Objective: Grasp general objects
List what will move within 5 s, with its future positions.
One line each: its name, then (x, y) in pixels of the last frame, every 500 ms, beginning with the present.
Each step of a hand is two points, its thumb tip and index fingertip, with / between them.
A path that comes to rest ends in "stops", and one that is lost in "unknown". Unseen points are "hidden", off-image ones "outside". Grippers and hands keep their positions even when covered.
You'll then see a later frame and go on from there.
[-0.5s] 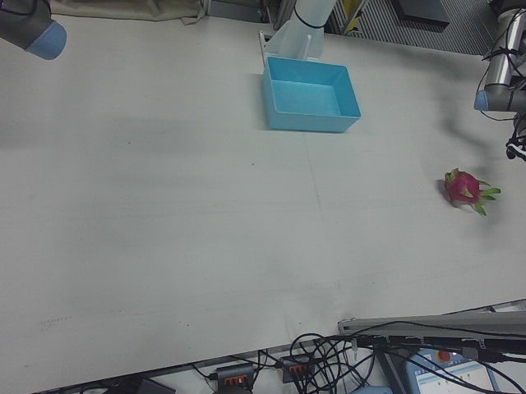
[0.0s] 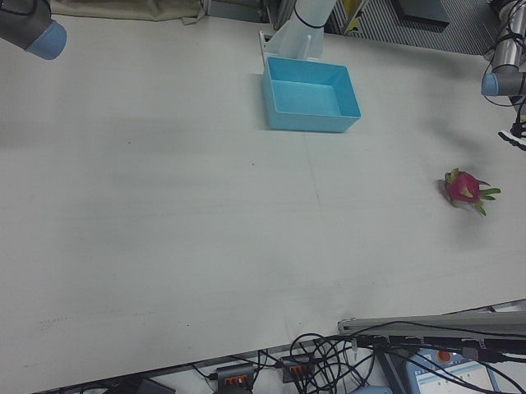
white five-fingered robot hand: outside outside outside outside outside outside (492, 136)/(520, 174) (484, 144)/(506, 182) (477, 152)/(493, 189) (473, 156)/(487, 194) (466, 161)/(479, 200)

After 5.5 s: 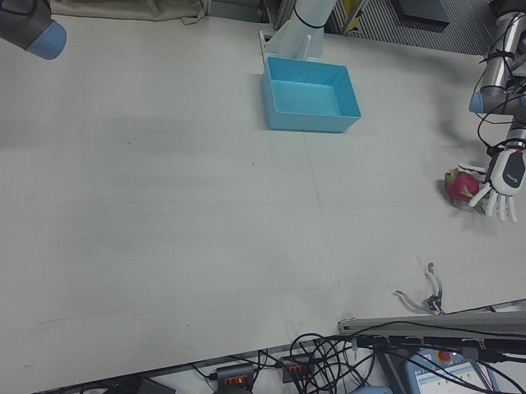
pink dragon fruit: (466, 189) (465, 186) (464, 184) (465, 176) (470, 161) (475, 145) (475, 127) (466, 104) (458, 81) (433, 67) (407, 54)
white five-fingered robot hand: (459, 166)/(470, 205) (457, 165)/(465, 203) (455, 163)/(461, 200) (455, 156)/(461, 193) (460, 140)/(469, 177) (464, 123)/(477, 161) (466, 104)/(476, 142) (464, 81)/(460, 119) (462, 58)/(444, 96) (441, 45)/(417, 81) (419, 33)/(389, 67)

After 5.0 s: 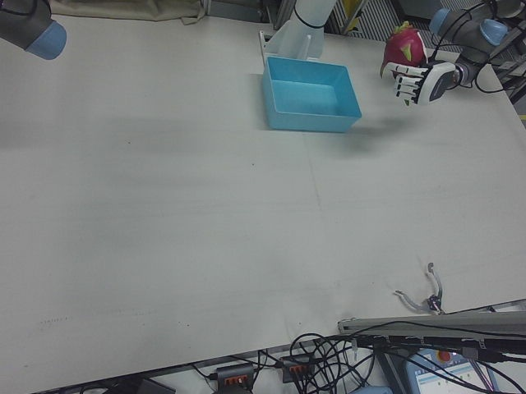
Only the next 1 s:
pink dragon fruit: (405, 53) (379, 45) (358, 38)
white five-fingered robot hand: (417, 32)/(386, 66) (391, 25)/(361, 57) (371, 19)/(341, 50)

